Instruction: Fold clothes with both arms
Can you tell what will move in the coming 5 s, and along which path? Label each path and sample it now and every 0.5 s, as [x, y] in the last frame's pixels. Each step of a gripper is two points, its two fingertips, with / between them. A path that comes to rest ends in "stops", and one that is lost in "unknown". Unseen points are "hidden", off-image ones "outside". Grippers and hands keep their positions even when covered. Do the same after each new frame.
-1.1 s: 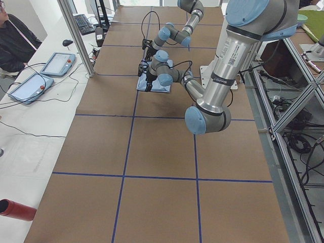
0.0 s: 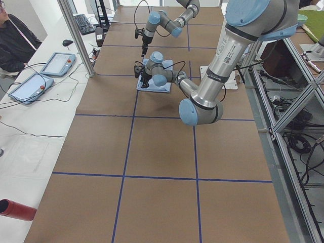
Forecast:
light blue folded cloth: [155, 75] [155, 75] [155, 76] [151, 79] [150, 80] stops
robot's left gripper: [142, 88]/[141, 82] [142, 87]/[141, 82] [140, 86]/[140, 85] [133, 89]/[133, 89] [130, 93]/[130, 91] [129, 102]/[132, 92] [129, 121]/[137, 111] [138, 147]/[144, 132] [146, 173]/[151, 156] [150, 180]/[155, 162] [144, 175]/[150, 157]
robot's right gripper: [142, 57]/[143, 50] [143, 57]/[143, 50] [143, 57]/[143, 50] [143, 57]/[143, 50] [142, 56]/[143, 49] [138, 42]/[138, 36] [138, 18]/[136, 13] [149, 11]/[148, 7] [154, 11]/[153, 7] [154, 7]/[154, 4] [157, 7]/[157, 3]

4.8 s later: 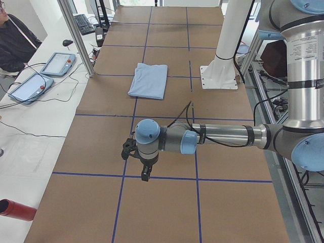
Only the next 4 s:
robot's left gripper: [147, 177]/[152, 159] [142, 172]/[149, 155] [143, 172]/[150, 155] [144, 173]/[151, 156] [144, 173]/[151, 156] [144, 174]/[151, 157] [145, 175]/[151, 158] stops

